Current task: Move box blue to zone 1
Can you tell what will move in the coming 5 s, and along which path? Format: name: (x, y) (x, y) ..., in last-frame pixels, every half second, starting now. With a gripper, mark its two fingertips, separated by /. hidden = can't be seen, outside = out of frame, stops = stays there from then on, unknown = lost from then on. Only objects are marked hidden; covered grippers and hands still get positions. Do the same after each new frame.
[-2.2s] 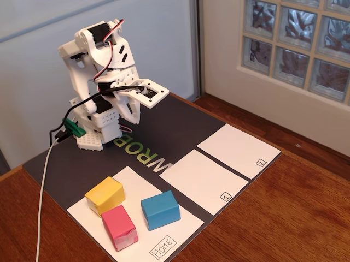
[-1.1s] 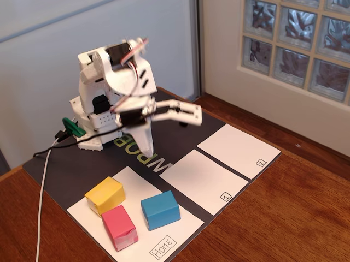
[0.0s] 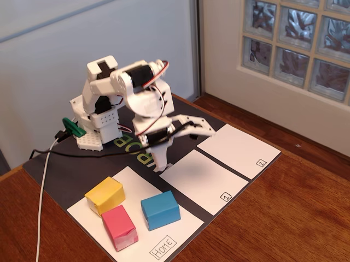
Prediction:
blue box: (161, 210) (161, 210) (161, 210) (161, 210) (161, 210) (161, 210) (158, 207) (161, 206) (178, 177) (180, 157) (181, 149)
gripper: (161, 168)/(161, 168) (156, 185)/(156, 185) (156, 195)/(156, 195) (158, 192)/(169, 223) (157, 181)/(171, 214) (154, 187)/(164, 216) (152, 194)/(160, 218) (156, 200)/(161, 215) (172, 172)/(175, 185) (184, 142)/(190, 154) (174, 142)/(179, 155)

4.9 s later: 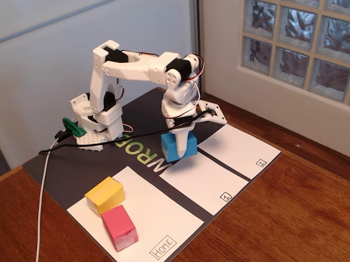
blue box: (179, 146) (186, 162) (196, 165) (197, 168) (197, 172) stops
gripper: (173, 140)/(178, 152) (181, 157)/(186, 170) (192, 160)/(198, 173) (192, 164)/(197, 178) (194, 165)/(201, 185) (194, 162)/(201, 183) (189, 144)/(195, 164) (181, 130)/(181, 130) (152, 110)/(152, 110) (129, 134)/(129, 134) (124, 147)/(124, 147)

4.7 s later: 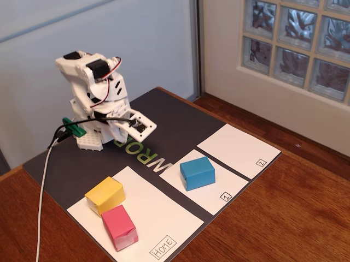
gripper: (125, 143)/(125, 143) (126, 147)/(126, 147) (132, 152)/(132, 152) stops

